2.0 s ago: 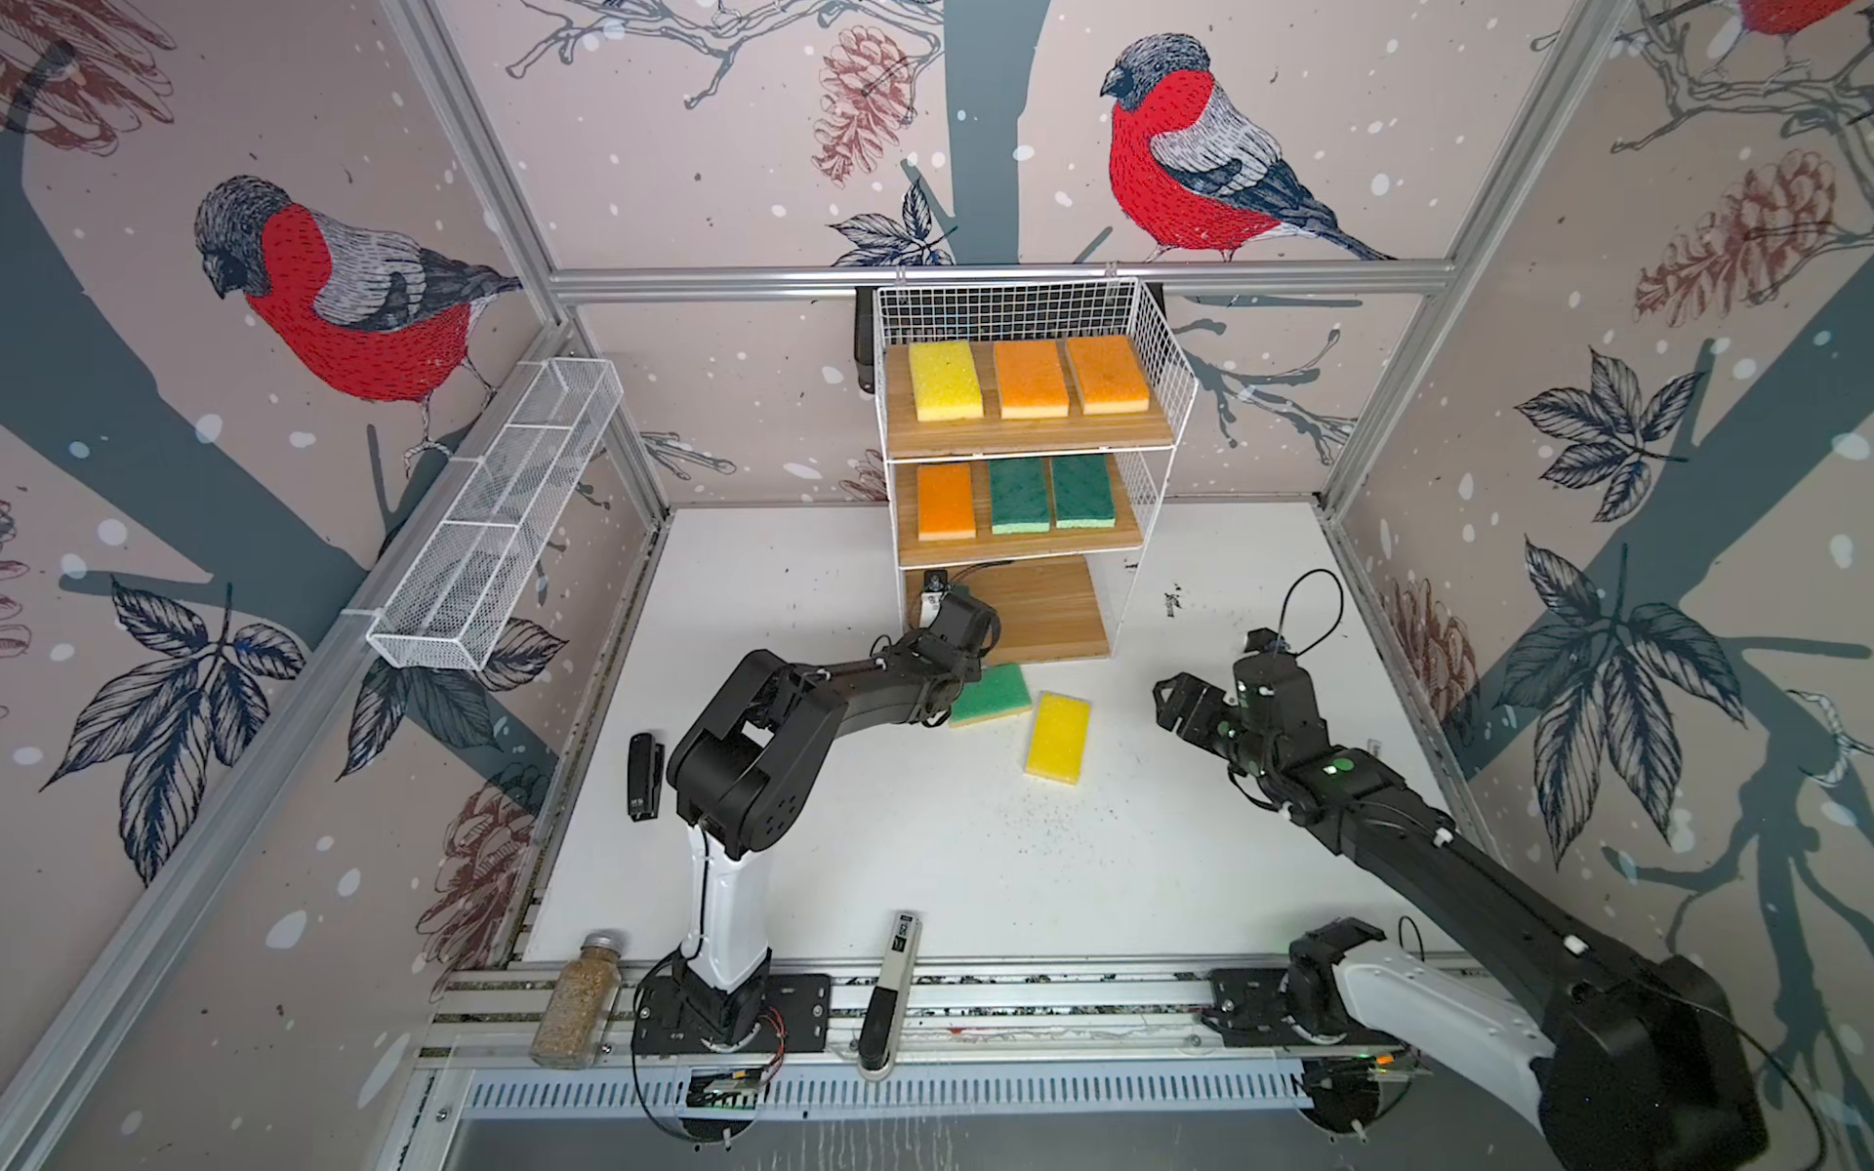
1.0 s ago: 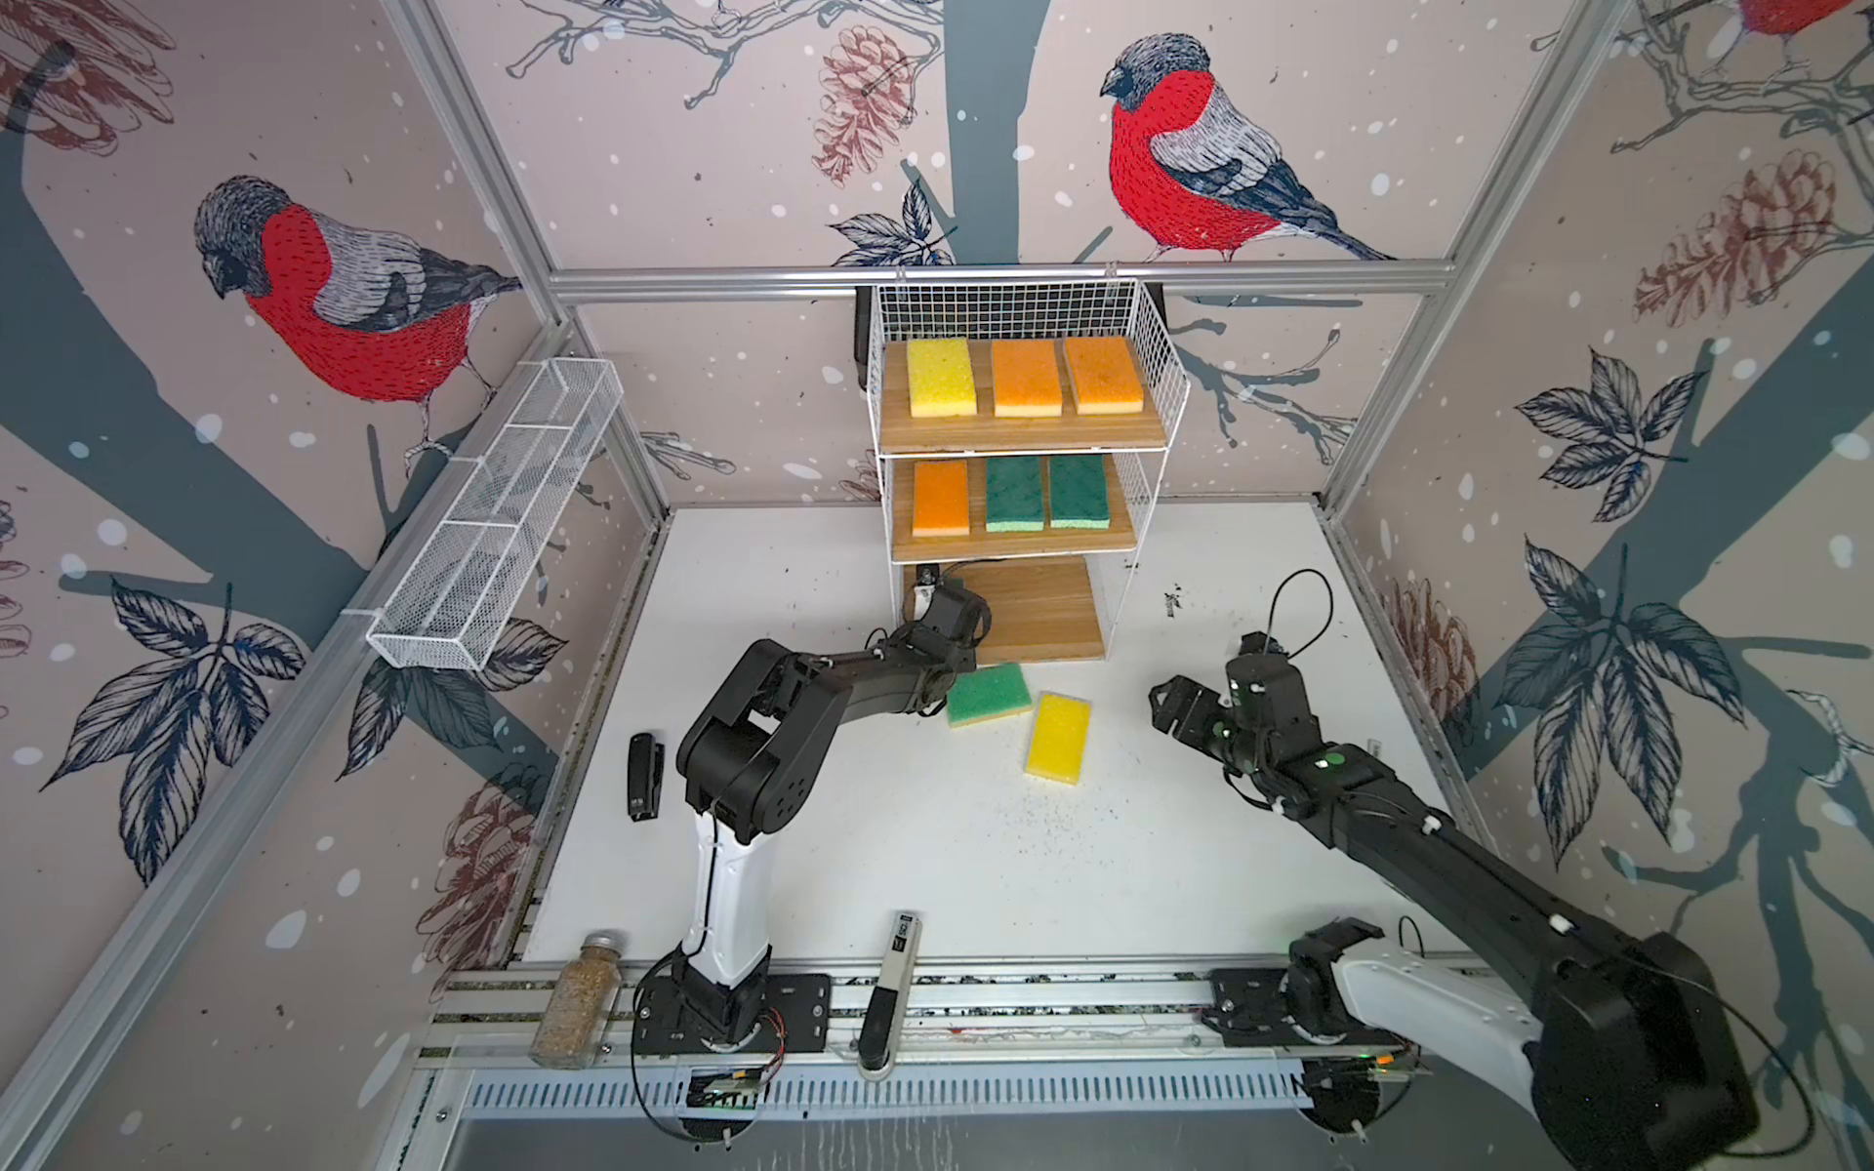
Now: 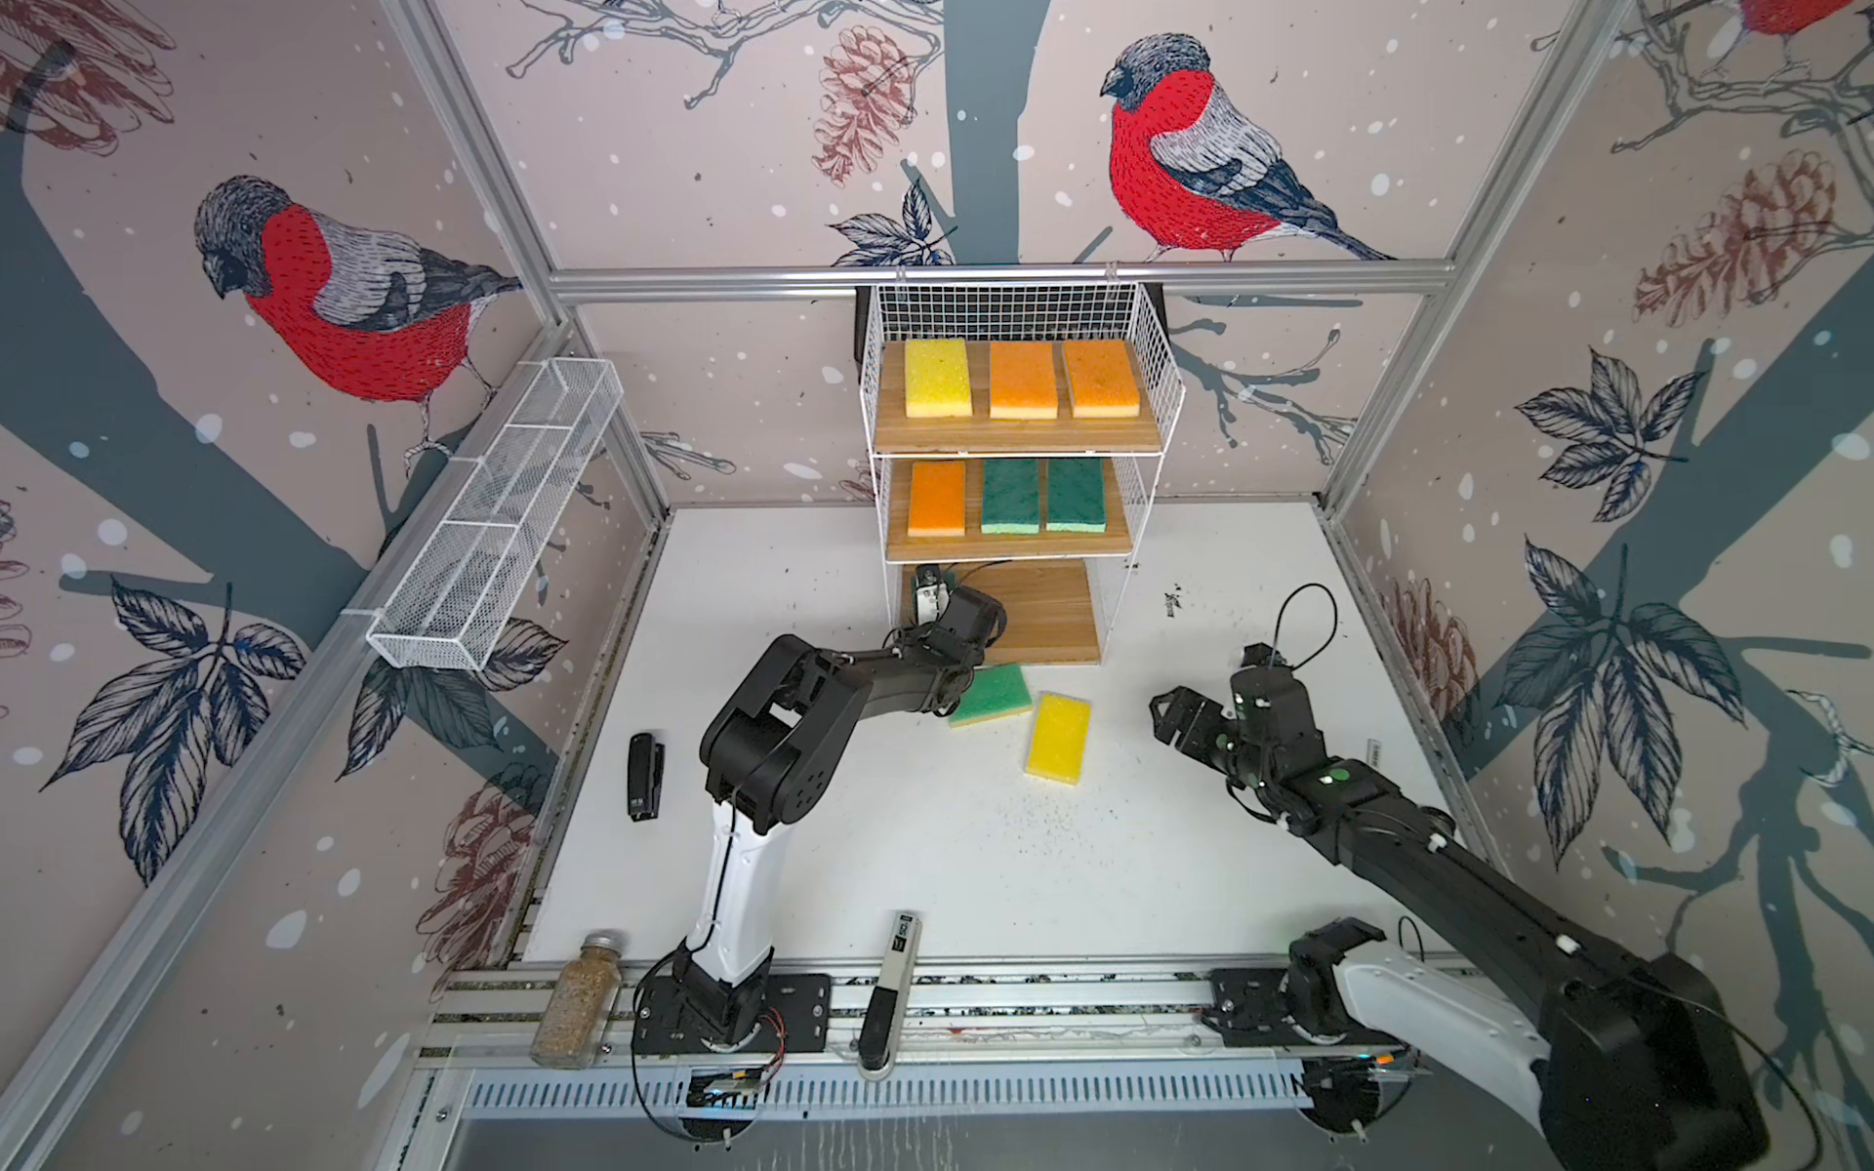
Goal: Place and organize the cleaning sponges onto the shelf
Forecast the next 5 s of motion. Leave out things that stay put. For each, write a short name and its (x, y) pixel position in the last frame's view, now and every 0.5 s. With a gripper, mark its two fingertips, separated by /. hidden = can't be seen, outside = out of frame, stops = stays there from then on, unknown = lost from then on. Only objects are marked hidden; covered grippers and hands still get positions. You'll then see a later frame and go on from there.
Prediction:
robot's left gripper: (918, 635)/(960, 626) (920, 635)/(967, 626) (917, 636)/(966, 626) (916, 643)/(961, 633) (918, 640)/(962, 631) (915, 638)/(960, 630) (919, 634)/(961, 630) (912, 633)/(960, 631) (918, 633)/(969, 632) (912, 663)/(966, 663) (884, 693)/(940, 693)
robot's right gripper: (1153, 703)/(1208, 729) (1156, 699)/(1210, 726) (1162, 700)/(1215, 726) (1166, 702)/(1220, 729) (1169, 704)/(1224, 732) (1170, 705)/(1225, 734) (1172, 703)/(1226, 731) (1172, 704)/(1226, 732) (1175, 702)/(1229, 731) (1161, 709)/(1215, 737) (1090, 733)/(1148, 757)

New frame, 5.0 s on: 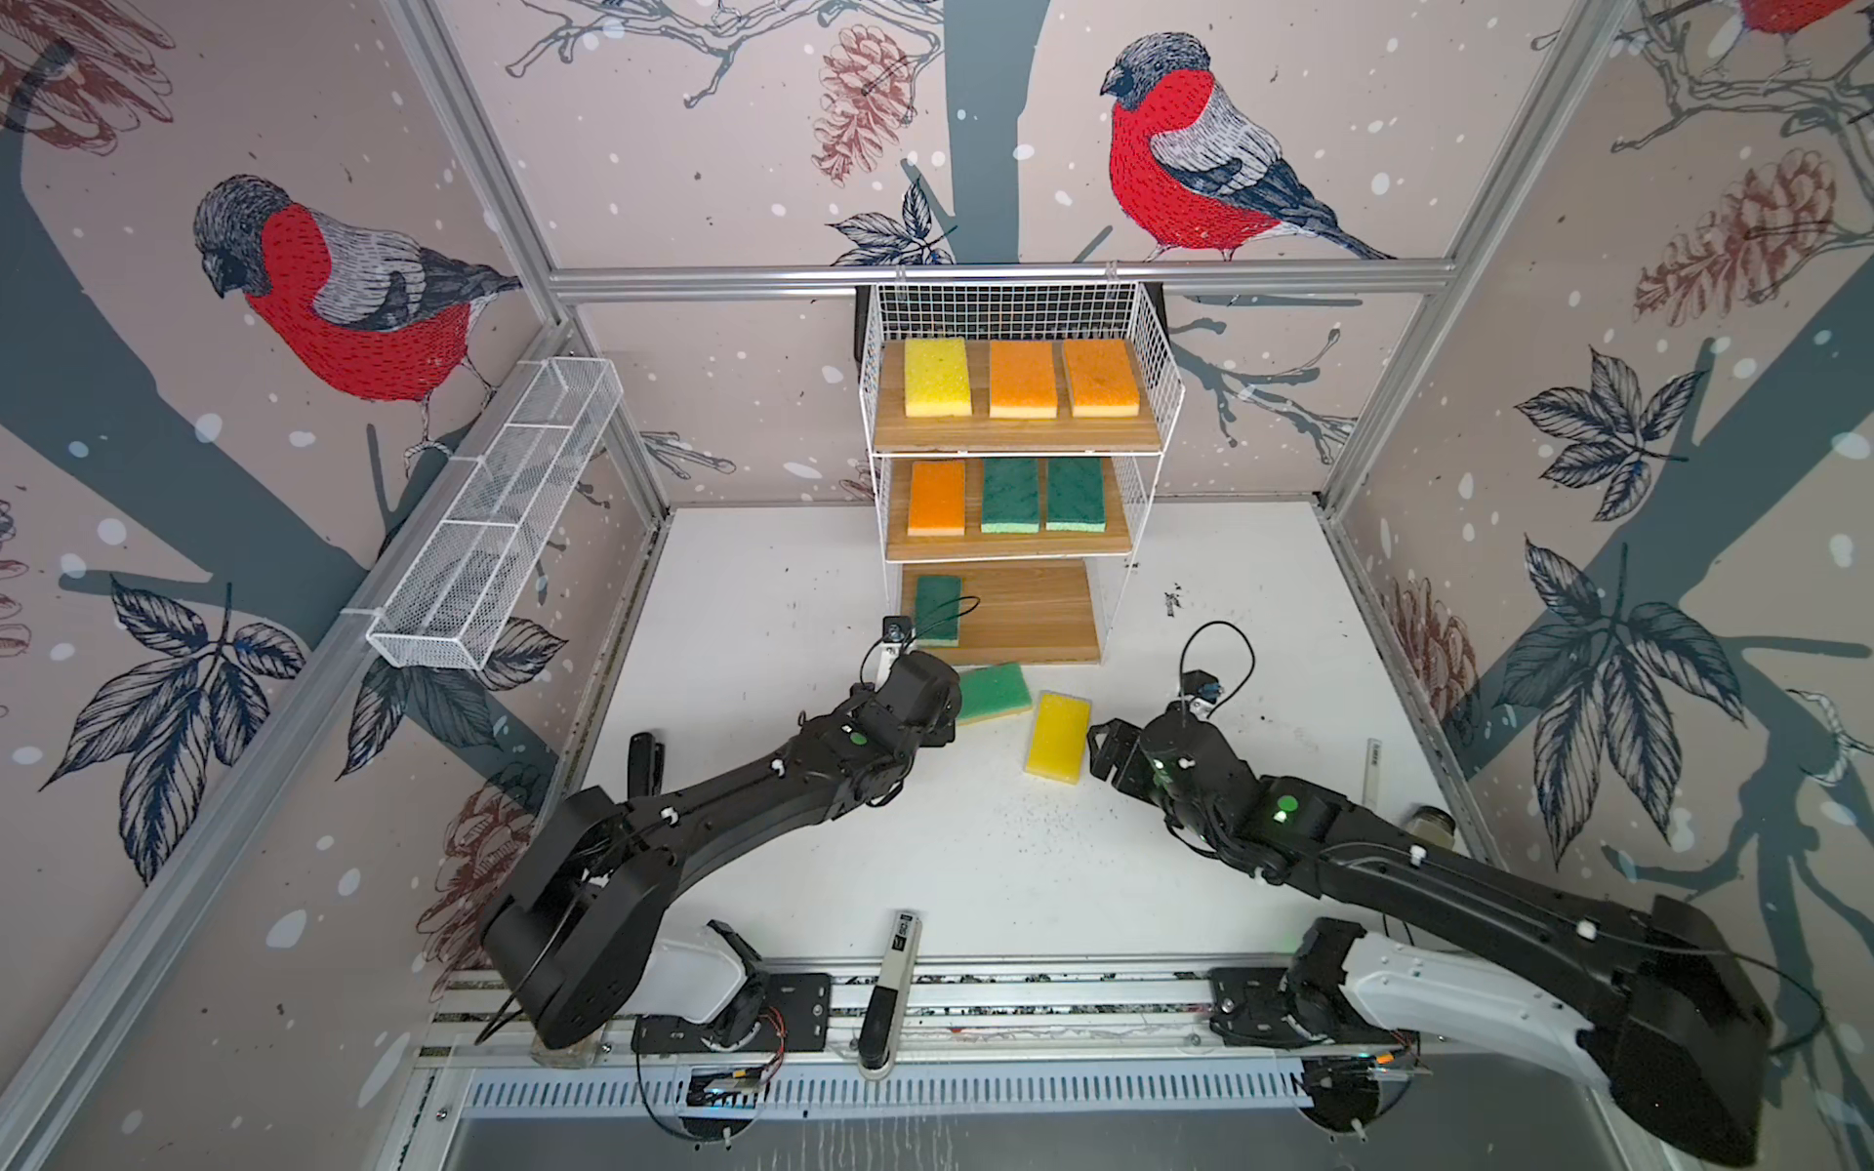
yellow sponge: (1057, 738) (1057, 738) (1057, 738) (1057, 736) (1058, 732) (1060, 729) hidden hidden (1060, 650) (1060, 636) (1055, 621)
robot's left gripper: (884, 693)/(940, 693) (849, 710)/(906, 706) (829, 724)/(885, 716) stops
robot's right gripper: (1090, 733)/(1148, 757) (1037, 751)/(1099, 773) (1017, 756)/(1080, 775) (1028, 757)/(1091, 773) (1038, 758)/(1096, 771) (1041, 752)/(1099, 759) (1049, 751)/(1098, 754) (1044, 723)/(1091, 725) (1046, 683)/(1092, 684) (1041, 667)/(1085, 665) (1036, 647)/(1078, 645)

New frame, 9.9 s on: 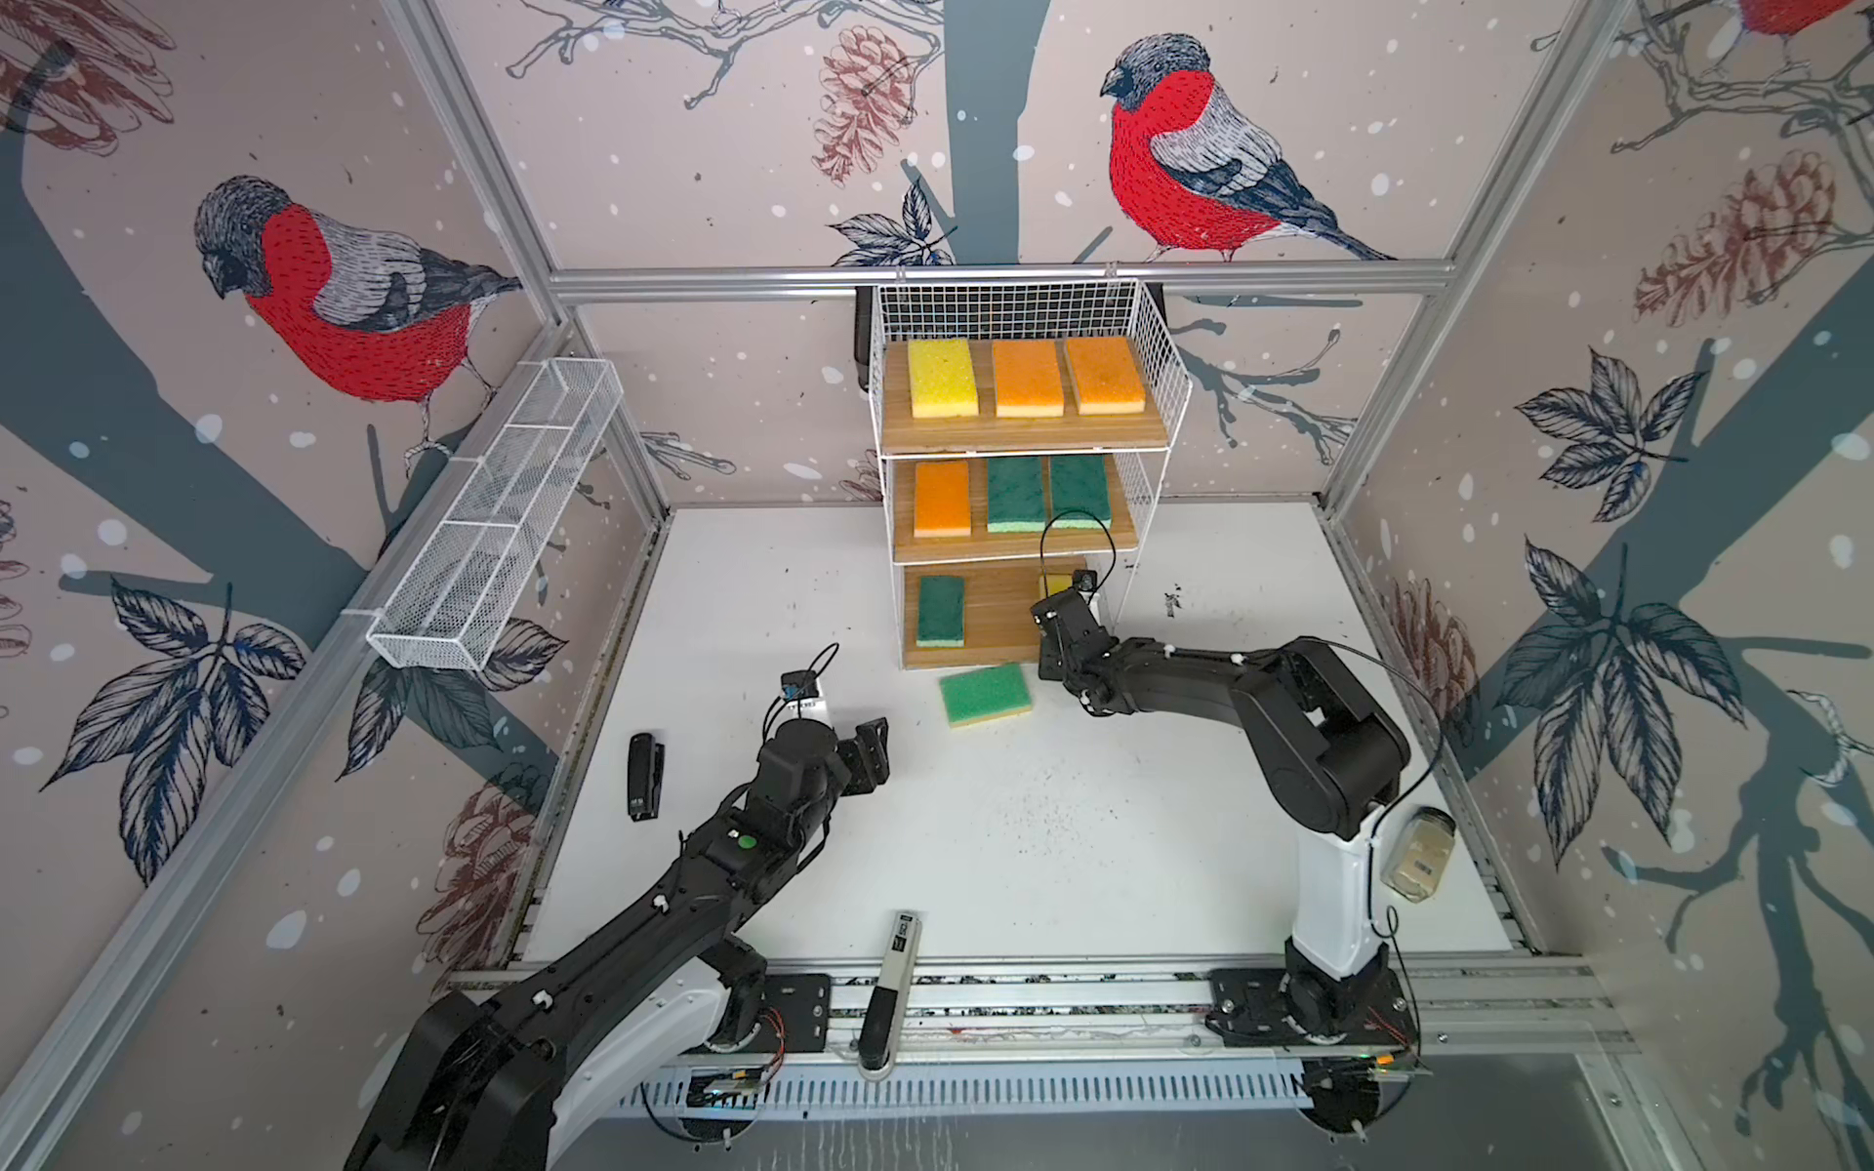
light green sponge: (987, 694) (987, 694) (987, 694) (987, 694) (987, 694) (987, 694) (991, 694) (1003, 696) (1018, 699) (1034, 703) (1035, 706)
robot's left gripper: (835, 730)/(884, 723) (837, 729)/(886, 722) (843, 733)/(892, 726) (886, 725)/(928, 719) (925, 700)/(966, 693) (935, 676)/(978, 672) (944, 680)/(986, 680) (964, 692)/(1007, 698) (990, 716)/(1032, 728) (993, 705)/(1041, 723) (989, 696)/(1038, 720)
robot's right gripper: (1061, 643)/(1077, 645) (1068, 639)/(1084, 640) (1052, 651)/(1076, 653) (1082, 679)/(1127, 684) (1159, 693)/(1213, 705) (1165, 698)/(1220, 711) (1165, 700)/(1221, 713) (1168, 710)/(1224, 723) (1180, 709)/(1236, 724) stops

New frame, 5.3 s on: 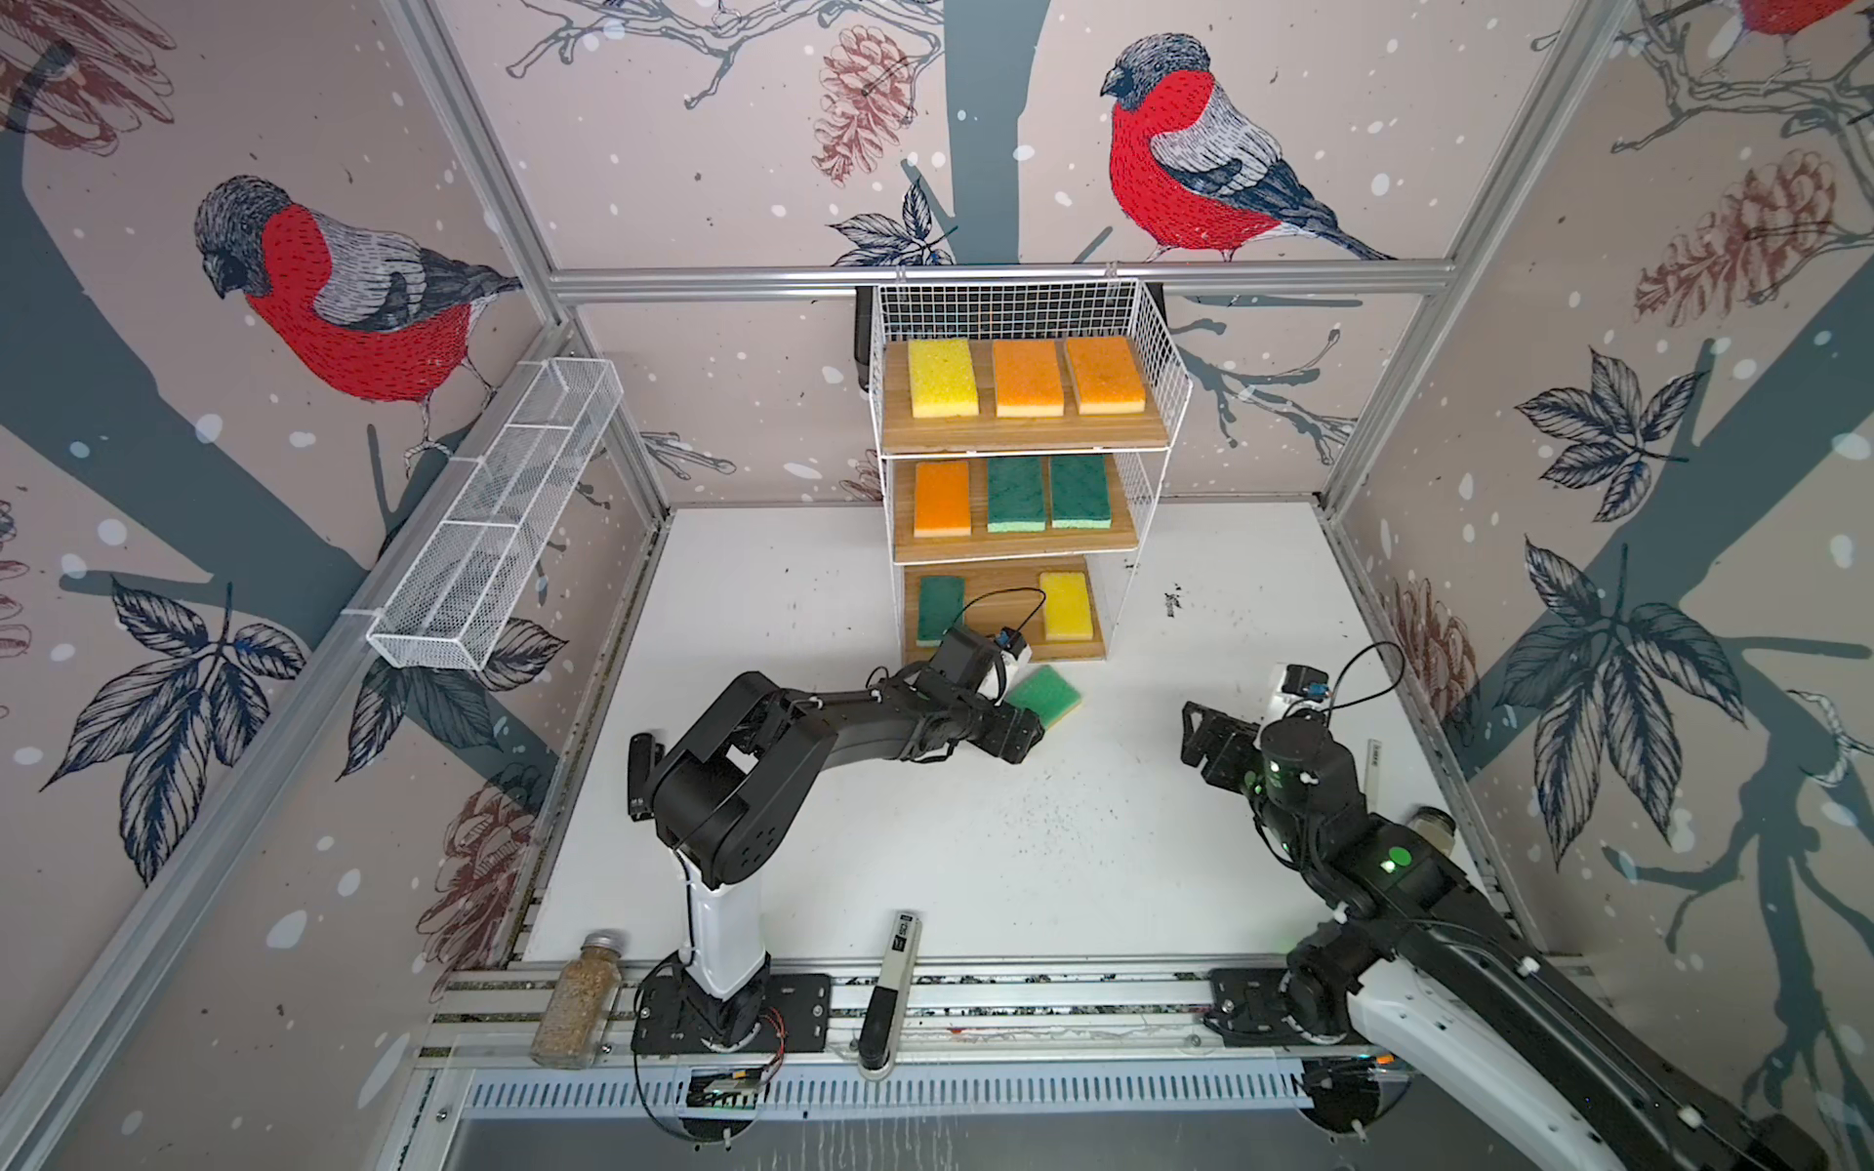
robot's left gripper: (997, 710)/(1044, 736) (1006, 719)/(1058, 746) (1012, 735)/(1067, 761) (1021, 735)/(1076, 760) (1019, 734)/(1073, 756) (1019, 737)/(1071, 756) (1021, 741)/(1064, 756) (1009, 747)/(1046, 757) (981, 759)/(1018, 767) (983, 709)/(1022, 712) (977, 683)/(1015, 683)

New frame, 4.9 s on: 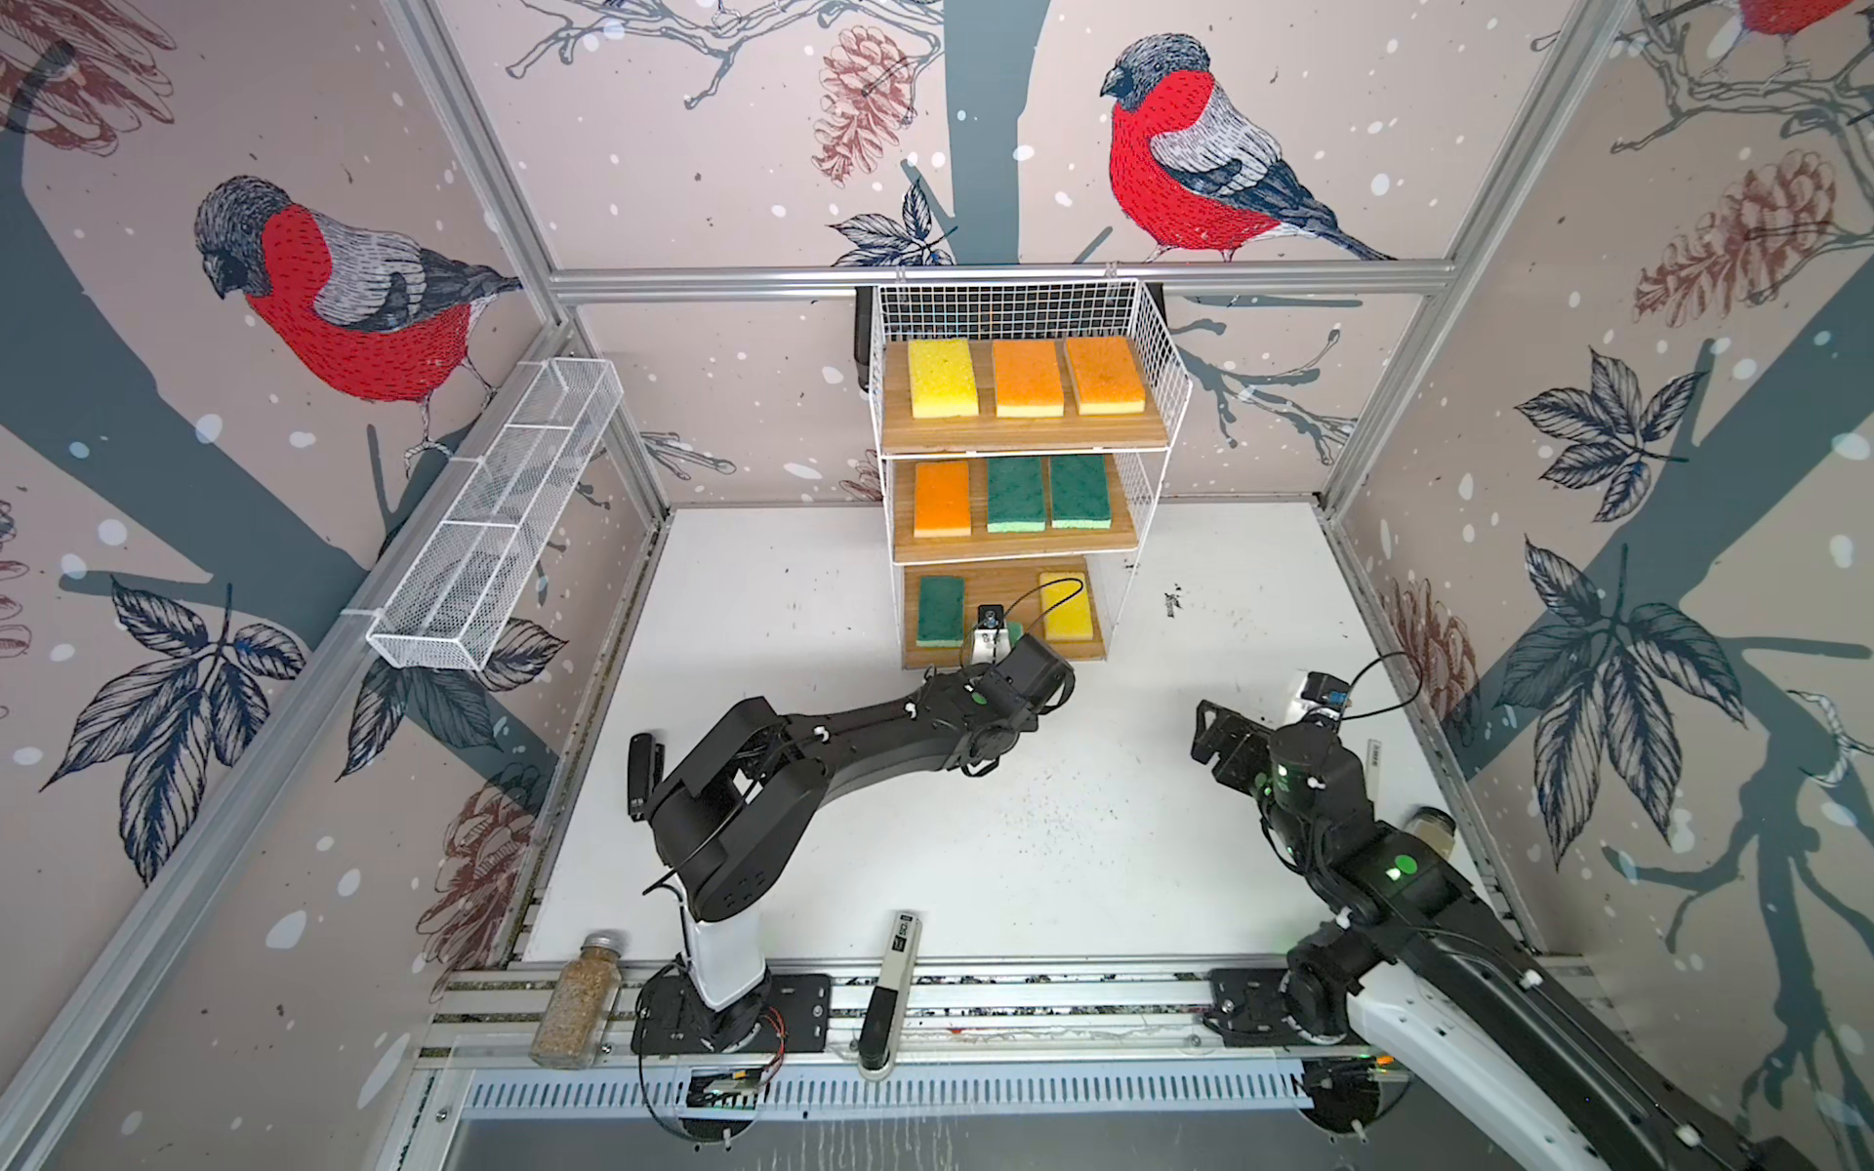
robot's left gripper: (978, 687)/(1016, 687) (982, 671)/(1020, 670) (978, 662)/(1016, 661) (981, 652)/(1017, 652) (983, 644)/(1019, 643) (993, 632)/(1029, 632) stops

